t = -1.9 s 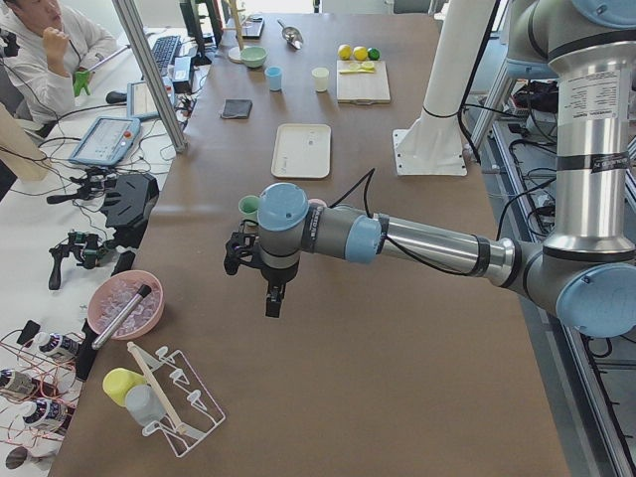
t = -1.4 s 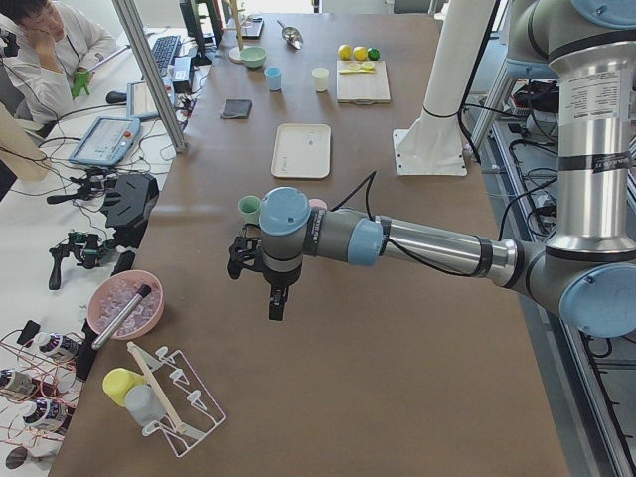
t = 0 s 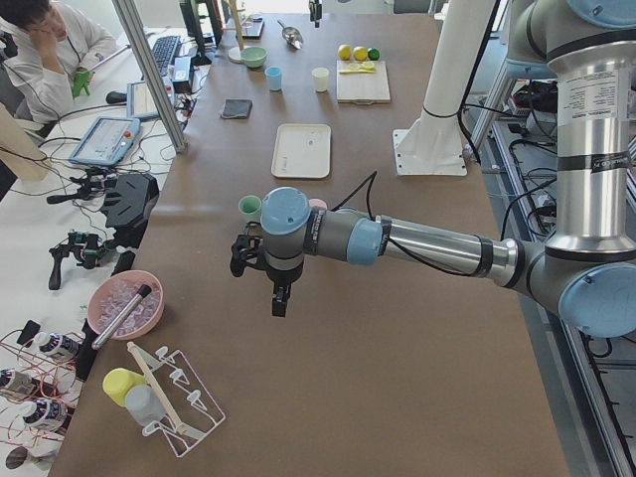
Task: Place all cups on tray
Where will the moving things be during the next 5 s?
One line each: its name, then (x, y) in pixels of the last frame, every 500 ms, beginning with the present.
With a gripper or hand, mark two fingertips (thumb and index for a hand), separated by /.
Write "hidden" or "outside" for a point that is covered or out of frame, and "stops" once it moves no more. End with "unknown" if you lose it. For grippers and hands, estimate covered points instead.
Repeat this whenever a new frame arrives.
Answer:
pink cup: (315, 214) (315, 214) (315, 214) (315, 214) (315, 214) (315, 214) (315, 210) (314, 187) (313, 165) (313, 158) (313, 158)
cream cup: (320, 80) (320, 80) (320, 80) (320, 80) (316, 85) (311, 92) (307, 98) hidden hidden hidden hidden
left gripper: (278, 316)/(279, 310) (285, 288)/(286, 282) (292, 265)/(293, 259) (300, 252)/(301, 246) (306, 242)/(307, 236) (310, 233)/(311, 227) (314, 221)/(314, 215) (314, 197)/(314, 192) (314, 173)/(314, 168) (307, 169)/(307, 164) (297, 173)/(297, 168)
right gripper: (317, 28)/(317, 25) (318, 46)/(318, 43) (318, 62)/(318, 58) (320, 72)/(320, 68) (316, 80)/(316, 76) (311, 88)/(311, 84) (307, 94)/(307, 90) (309, 100)/(309, 96) (311, 105)/(311, 101) (301, 97)/(301, 93) (285, 82)/(285, 78)

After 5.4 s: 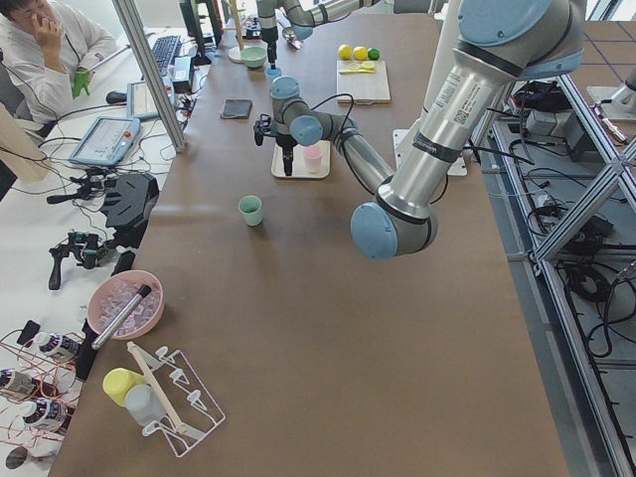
green cup: (250, 210) (250, 210) (252, 204) (253, 197) (254, 190) (266, 176) (281, 162) (286, 156) stops
blue cup: (273, 79) (273, 79) (280, 92) (287, 107) (294, 123) hidden hidden hidden hidden hidden (295, 125)
left gripper: (288, 176)/(288, 171) (256, 209)/(257, 203) (252, 208)/(253, 202) (251, 203)/(252, 197) (250, 198)/(251, 193) (264, 185)/(264, 180) (281, 170)/(281, 165) (274, 178)/(272, 173) (262, 209)/(259, 205) (261, 251)/(255, 248) (259, 293)/(252, 290)
right gripper: (272, 71)/(272, 67) (275, 75)/(275, 71) (281, 88)/(281, 84) (288, 103)/(288, 99) (295, 117)/(295, 113) (290, 103)/(290, 99) (284, 83)/(284, 79) (280, 68)/(280, 64) (282, 55)/(282, 51) (288, 43)/(288, 39) (295, 30)/(295, 27)
person's hand: (38, 27)/(35, 15) (34, 30)/(37, 21) (31, 32)/(35, 23) (28, 33)/(32, 24) stops

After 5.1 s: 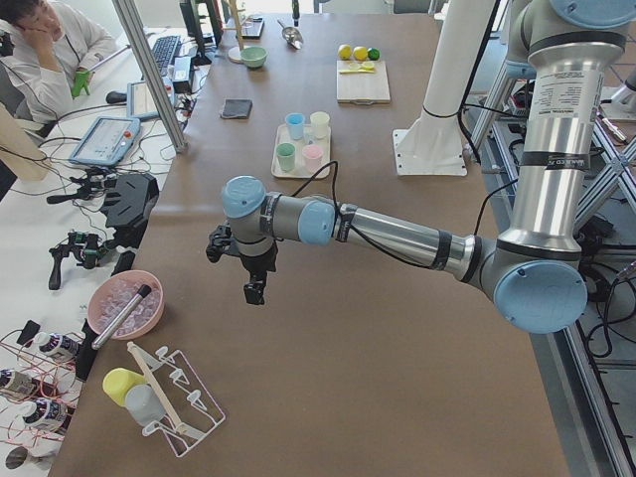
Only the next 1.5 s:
left gripper: (258, 304)/(251, 301) (257, 311)/(252, 307) (256, 318)/(253, 313) (255, 326)/(254, 319)

